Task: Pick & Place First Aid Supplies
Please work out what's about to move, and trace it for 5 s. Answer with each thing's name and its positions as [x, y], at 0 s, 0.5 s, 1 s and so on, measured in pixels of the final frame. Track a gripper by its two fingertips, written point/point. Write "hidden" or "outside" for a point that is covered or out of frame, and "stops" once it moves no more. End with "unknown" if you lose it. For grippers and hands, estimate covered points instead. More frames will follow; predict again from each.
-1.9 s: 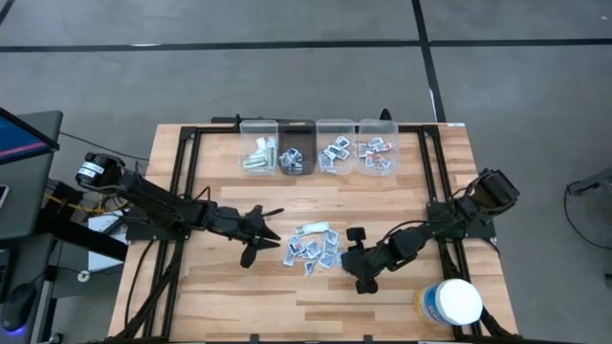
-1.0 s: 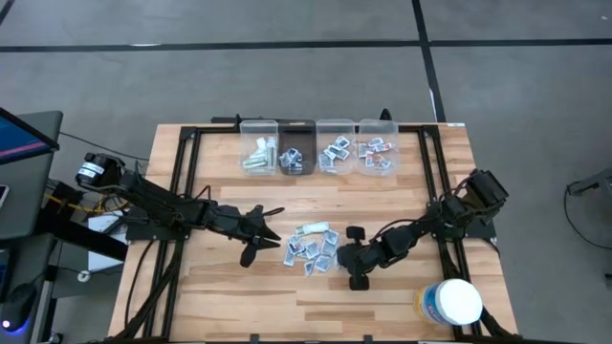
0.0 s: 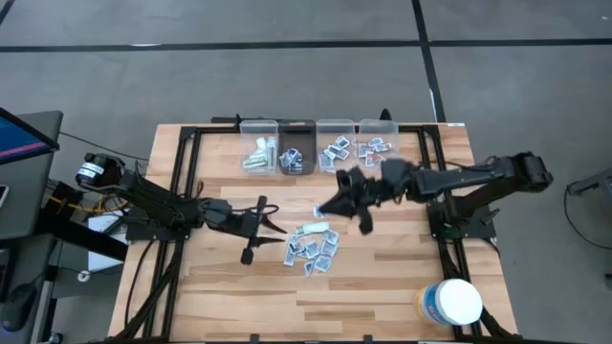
small blue-and-white packet: [317, 211] [312, 205] [308, 200] [308, 163] [310, 131] [311, 132] [311, 136] [312, 140] [310, 142] stops
robot's left gripper: [287, 234]/[285, 240] [287, 216]/[287, 223] [288, 207]/[289, 214] [286, 164]/[288, 170] [288, 139]/[289, 141] [307, 138]/[308, 141] [307, 139]/[307, 142] [308, 144]/[308, 147] [309, 146]/[309, 149] [309, 147]/[309, 147] [305, 138]/[305, 138]
robot's right gripper: [319, 210]/[319, 209] [319, 199]/[319, 199] [309, 198]/[309, 198] [306, 159]/[306, 158] [313, 130]/[313, 130] [312, 135]/[312, 135] [313, 136]/[313, 136] [313, 144]/[313, 143] [311, 143]/[311, 143] [310, 147]/[311, 145] [316, 152]/[323, 139]

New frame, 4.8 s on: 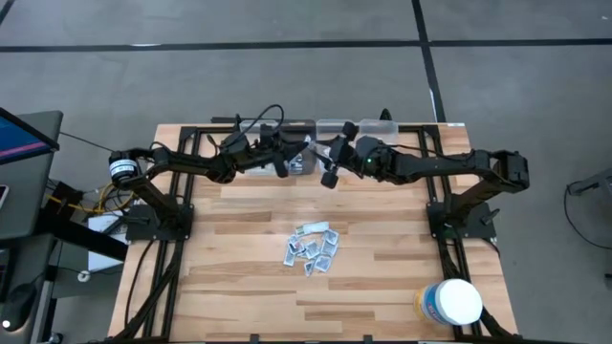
small blue-and-white packet: [308, 140] [303, 143] [298, 147] [293, 150] stops
robot's left gripper: [308, 144]/[308, 144] [292, 132]/[292, 132] [294, 135]/[297, 138] [305, 175]/[307, 180] [308, 216]/[307, 221] [299, 238]/[298, 244] [292, 239]/[291, 245] [291, 237]/[291, 242] stops
robot's right gripper: [311, 150]/[315, 142] [319, 156]/[326, 143] [319, 155]/[326, 143] [314, 171]/[319, 157] [317, 206]/[321, 193] [321, 229]/[323, 217] [319, 224]/[321, 212] [317, 230]/[318, 220] [318, 234]/[319, 226] [321, 229]/[321, 228] [308, 228]/[308, 228]

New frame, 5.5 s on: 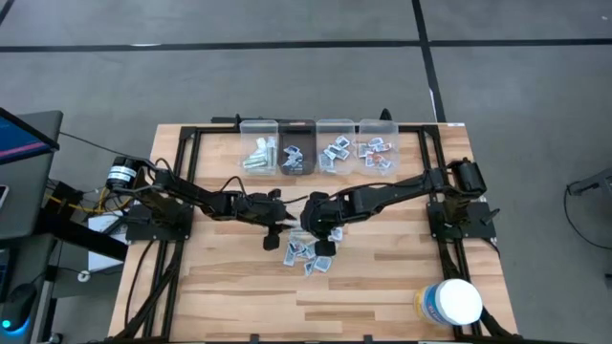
green-and-white wrapped bandage: [297, 224] [297, 226] [296, 229] [294, 231] [291, 228] [292, 226] [294, 226] [294, 227] [294, 230] [290, 232] [286, 234]
robot's left gripper: [296, 221]/[296, 228] [297, 224]/[296, 230] [296, 231]/[295, 238] [297, 233]/[295, 239] [298, 224]/[298, 231] [299, 224]/[299, 230] [300, 224]/[300, 230] [302, 229]/[301, 236] [301, 231]/[301, 234] [286, 228]/[285, 232] [275, 232]/[274, 242]

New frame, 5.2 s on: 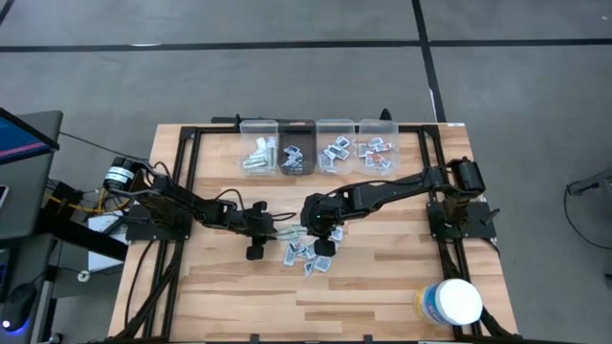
green-and-white wrapped bandage: [285, 235] [286, 227] [278, 177] [261, 138] [264, 144] [265, 150] stops
green-and-white wrapped bandage: [303, 229] [303, 229] [303, 229] [303, 229] [303, 229] [303, 229] [303, 229] [303, 229] [303, 229] [302, 227] [295, 218]
robot's left gripper: [274, 233]/[273, 239] [279, 233]/[279, 233] [276, 188]/[276, 188] [258, 147]/[259, 147] [258, 147]/[260, 149] [265, 153]/[268, 158] [273, 186]/[273, 191] [272, 204]/[271, 209] stops
robot's right gripper: [308, 234]/[308, 234] [309, 232]/[309, 232] [310, 217]/[310, 217] [307, 172]/[307, 172] [312, 157]/[312, 157] [307, 173]/[307, 173] [296, 209]/[296, 209] [297, 220]/[298, 216] [304, 227]/[305, 219] [307, 232]/[308, 229] [297, 223]/[297, 222]

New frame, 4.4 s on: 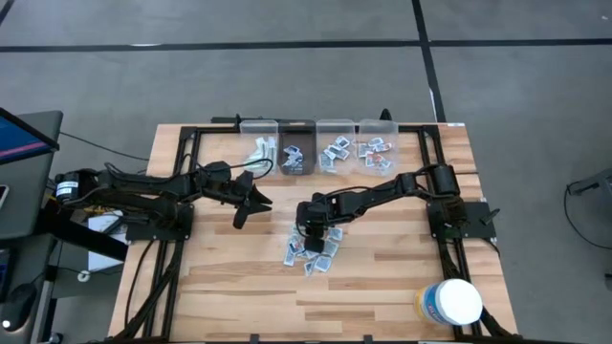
green-and-white wrapped bandage: [303, 229] [296, 220] [289, 211] [283, 204] [280, 202] [280, 197] [280, 192] [272, 175] [258, 149] [260, 156] [260, 156]
robot's left gripper: [272, 204]/[271, 209] [272, 204]/[272, 209] [272, 202]/[273, 205] [272, 202]/[273, 205] [274, 200]/[275, 203] [274, 201]/[274, 201] [275, 199]/[275, 199] [268, 166]/[268, 166] [254, 145]/[255, 146] [260, 155]/[262, 158] [266, 181]/[265, 184]
robot's right gripper: [307, 233]/[307, 228] [303, 227]/[303, 227] [289, 210]/[289, 210] [284, 208]/[284, 208] [281, 207]/[281, 207] [281, 206]/[281, 206] [285, 204]/[288, 194] [299, 202]/[304, 191] [302, 203]/[307, 193] [301, 202]/[305, 192] [306, 209]/[311, 199]

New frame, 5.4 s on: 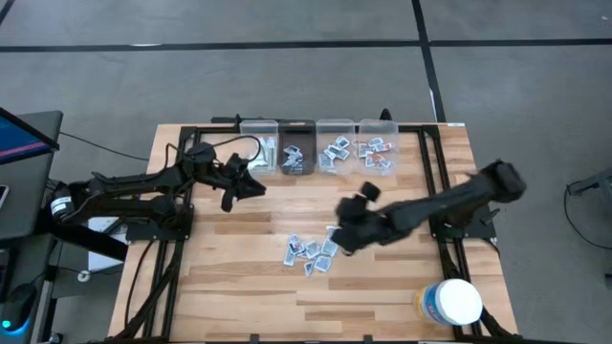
square blue-and-white wipe packet: [335, 233] [335, 233] [335, 233] [335, 232] [331, 223] [320, 214] [310, 206] [307, 190] [308, 170] [321, 139] [332, 134]
robot's left gripper: [266, 190]/[265, 194] [271, 197]/[270, 201] [273, 206]/[273, 209] [274, 205]/[273, 208] [274, 204]/[273, 208] [275, 202]/[274, 206] [278, 193]/[277, 197] [278, 189]/[277, 193] [277, 166]/[277, 171] [272, 149]/[274, 153] [273, 148]/[275, 151]
robot's right gripper: [334, 209]/[339, 200] [340, 219]/[344, 213] [332, 242]/[335, 235] [334, 241]/[336, 238] [330, 231]/[330, 231] [313, 217]/[313, 217] [309, 207]/[309, 207] [308, 199]/[308, 199] [310, 174]/[310, 174] [320, 139]/[320, 139] [337, 134]/[337, 133]

